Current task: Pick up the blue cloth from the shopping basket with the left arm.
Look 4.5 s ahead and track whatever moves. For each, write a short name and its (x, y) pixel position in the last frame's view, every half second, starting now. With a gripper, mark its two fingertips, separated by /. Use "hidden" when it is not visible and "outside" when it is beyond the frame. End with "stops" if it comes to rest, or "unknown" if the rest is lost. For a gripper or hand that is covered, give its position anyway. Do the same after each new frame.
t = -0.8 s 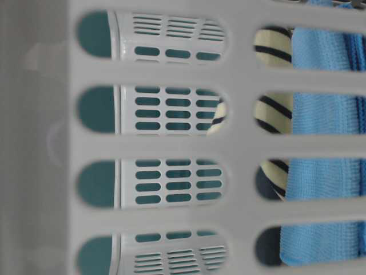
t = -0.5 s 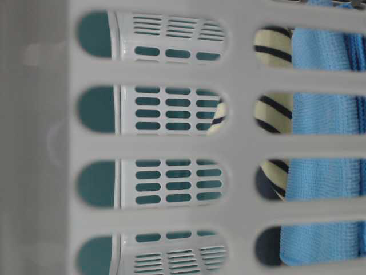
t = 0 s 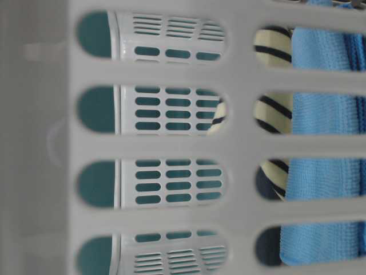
blue cloth: (335, 135) (335, 135) (335, 135) (336, 137) (335, 142) (115, 138) hidden hidden hidden hidden
gripper: outside outside (197, 181)/(188, 160) (351, 180)/(339, 160) (356, 179)/(352, 165) (116, 164)/(113, 154) outside outside outside outside

